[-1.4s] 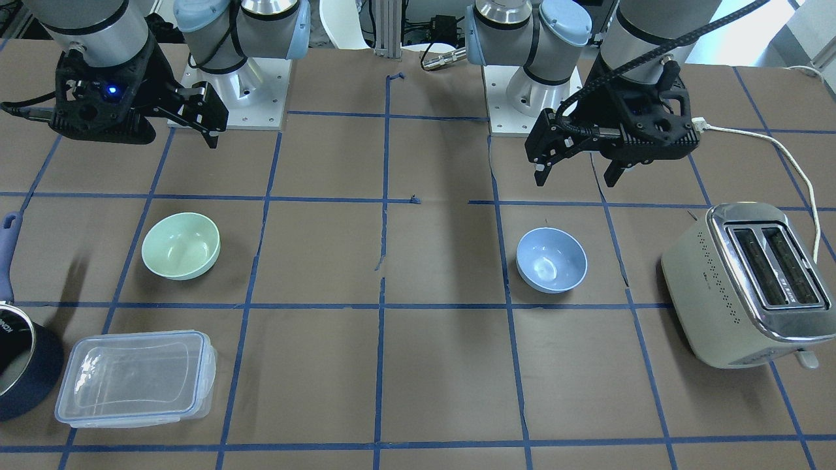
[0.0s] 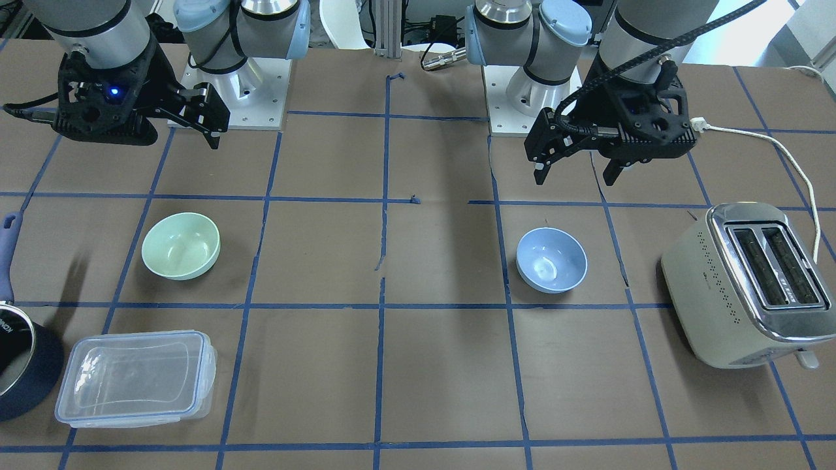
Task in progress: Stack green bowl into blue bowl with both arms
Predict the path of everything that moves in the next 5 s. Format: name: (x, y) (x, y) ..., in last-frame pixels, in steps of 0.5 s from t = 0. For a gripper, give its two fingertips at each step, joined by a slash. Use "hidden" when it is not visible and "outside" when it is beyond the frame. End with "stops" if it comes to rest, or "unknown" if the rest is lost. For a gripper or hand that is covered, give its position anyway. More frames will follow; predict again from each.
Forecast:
blue bowl: (551, 260) (551, 260) (551, 260) (551, 260) (551, 260) (551, 259) (548, 256) (522, 259) (465, 269) (408, 279) (383, 287)
robot's left gripper: (606, 177)/(543, 179) (606, 178)/(543, 179) (607, 179)/(544, 179) (628, 200)/(569, 195) (627, 235)/(579, 231) (600, 248)/(564, 244) (586, 255)/(571, 254) (570, 255)/(567, 255) (485, 254)/(483, 254) (428, 268)/(426, 268) (415, 282)/(413, 283)
robot's right gripper: (215, 144)/(147, 139) (214, 144)/(147, 140) (213, 145)/(146, 140) (213, 145)/(146, 140) (214, 146)/(147, 141) (205, 160)/(139, 153) (197, 215)/(141, 205) (220, 239)/(170, 231) (233, 254)/(186, 247) (234, 250)/(200, 244) (219, 247)/(216, 246)

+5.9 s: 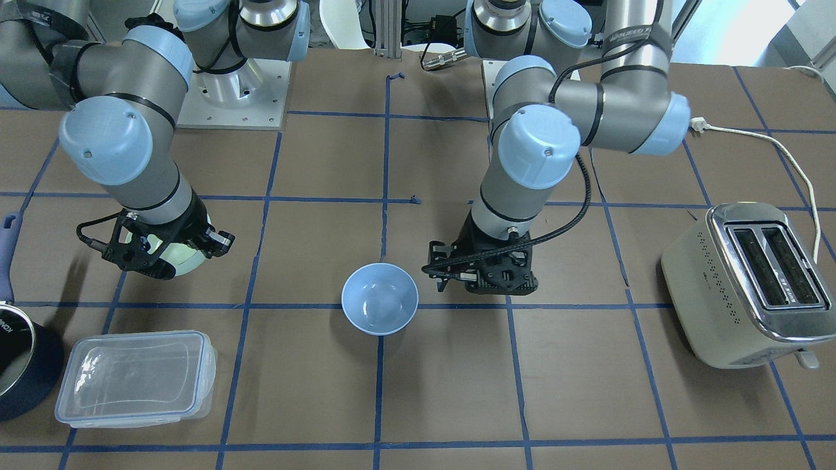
green bowl: (172, 243) (229, 269) (288, 278) (348, 275) (376, 272) (379, 281) (380, 291) stops
robot's left gripper: (476, 286)/(441, 285) (577, 221)/(526, 217) (610, 174)/(545, 169) (610, 179)/(545, 174) stops
robot's right gripper: (212, 253)/(208, 251) (263, 282)/(260, 280) (352, 304)/(348, 302) (404, 295)/(401, 293) (417, 289)/(413, 288) (418, 290)/(402, 283) (430, 305)/(396, 288) (375, 320)/(318, 298) (287, 279)/(221, 262) (270, 220)/(201, 212) (264, 193)/(200, 184)

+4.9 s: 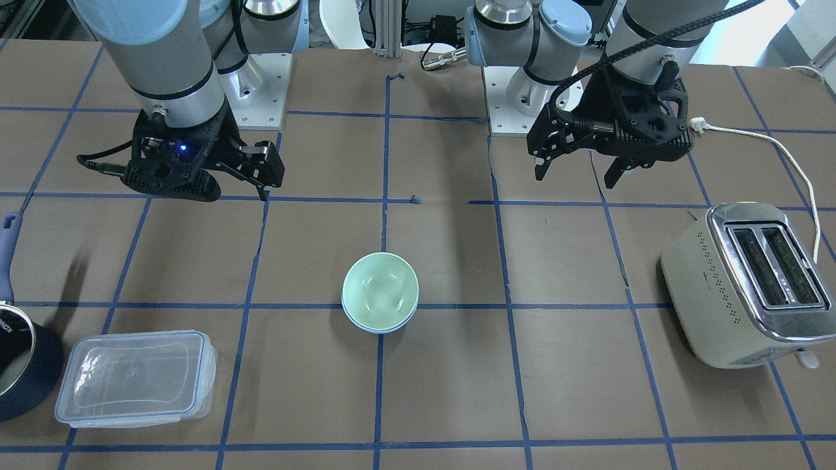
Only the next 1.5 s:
robot's right gripper: (264, 197)/(200, 188) (263, 188)/(199, 179) (259, 174)/(196, 167) (254, 164)/(190, 158)

